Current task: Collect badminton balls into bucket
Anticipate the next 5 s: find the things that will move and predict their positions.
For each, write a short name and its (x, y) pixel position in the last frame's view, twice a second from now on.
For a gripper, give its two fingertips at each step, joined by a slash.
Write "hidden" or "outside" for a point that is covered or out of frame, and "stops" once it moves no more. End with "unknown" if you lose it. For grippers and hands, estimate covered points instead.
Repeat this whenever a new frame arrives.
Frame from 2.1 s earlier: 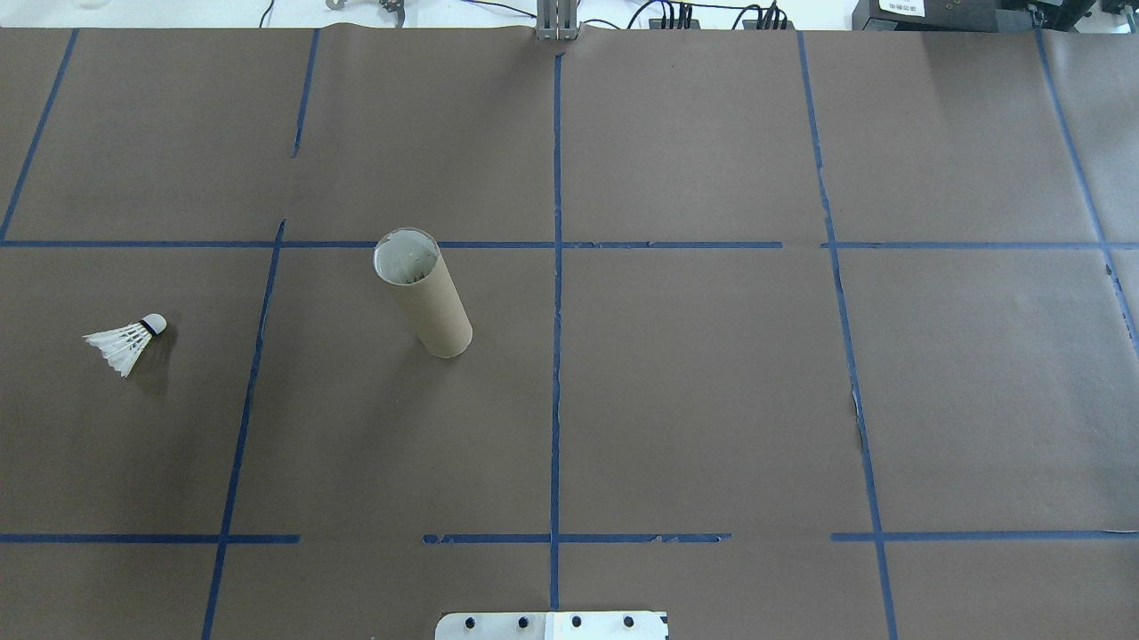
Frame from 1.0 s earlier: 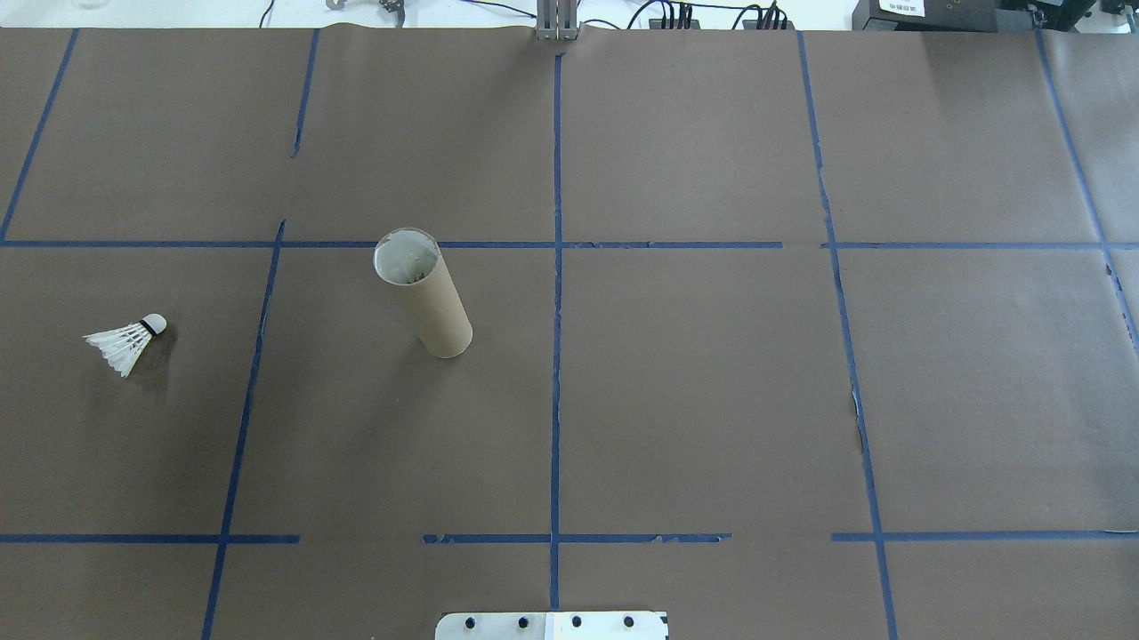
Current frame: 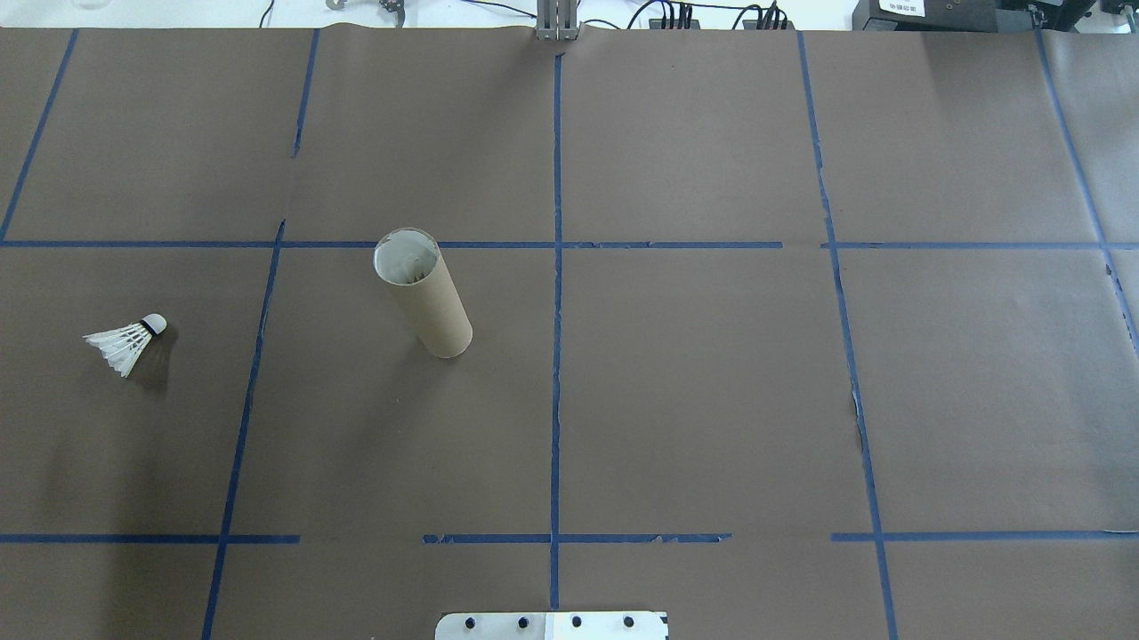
black robot gripper: outside outside outside (36, 331)/(5, 378) (69, 329)/(48, 380) (102, 320)/(87, 373) (118, 308)/(104, 358) (122, 312)/(107, 350) (125, 323)/(114, 342) (129, 336)/(124, 345) (132, 346)/(129, 354)

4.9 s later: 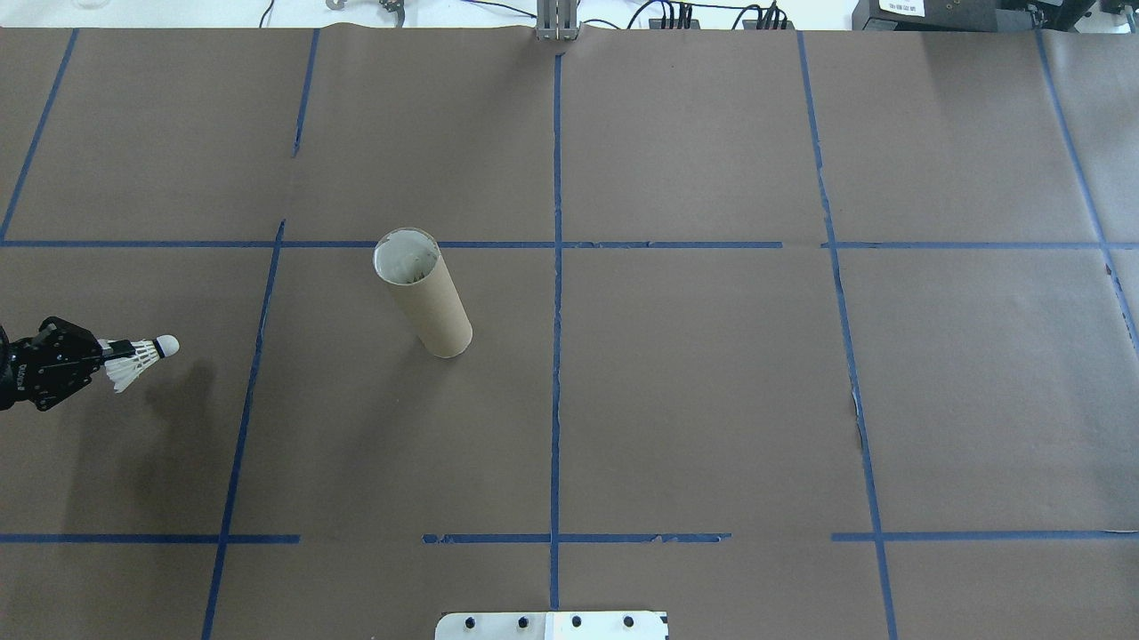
white shuttlecock: (135, 359) (124, 345) (107, 299) (107, 267) (125, 211) (160, 170) (227, 182) (304, 194) hidden hidden hidden
black robot gripper: (133, 348)/(130, 356) (122, 331)/(121, 338) (108, 287)/(107, 294) (113, 259)/(112, 266) (143, 206)/(141, 213) (190, 162)/(186, 168) (258, 177)/(253, 183) (330, 191)/(324, 197) (393, 209)/(386, 213) (428, 220)/(421, 224) (436, 228)/(426, 231)

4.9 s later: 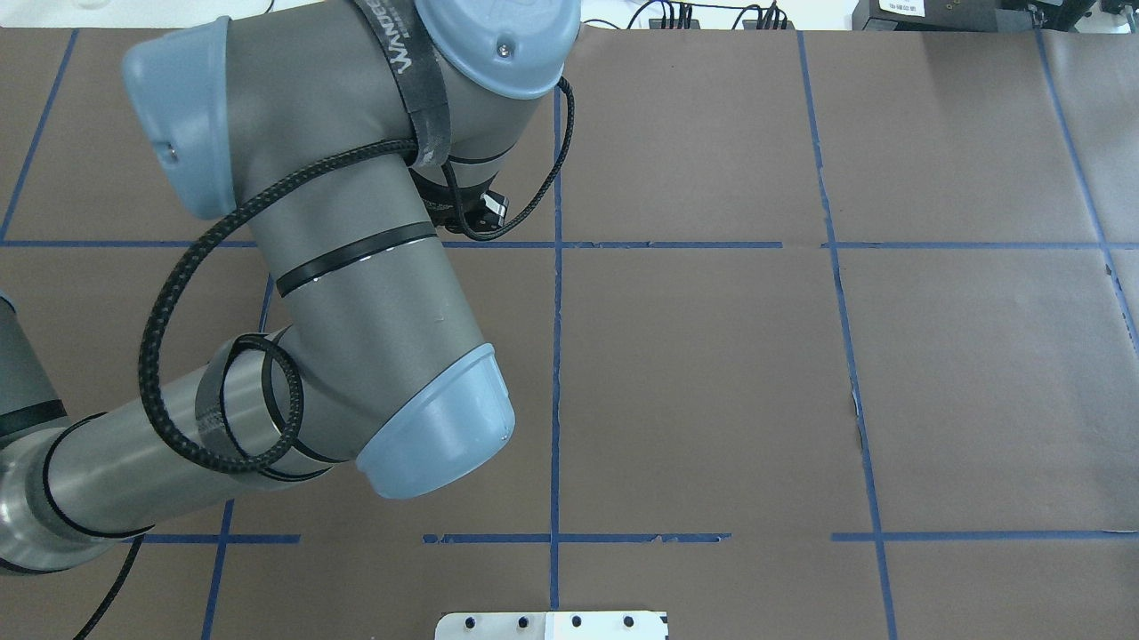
black robot gripper: (436, 226)/(427, 229) (435, 236)/(419, 238) (437, 245)/(408, 237) (384, 216)/(364, 211) (247, 169)/(235, 178) (123, 153)/(114, 164) outside outside outside outside outside

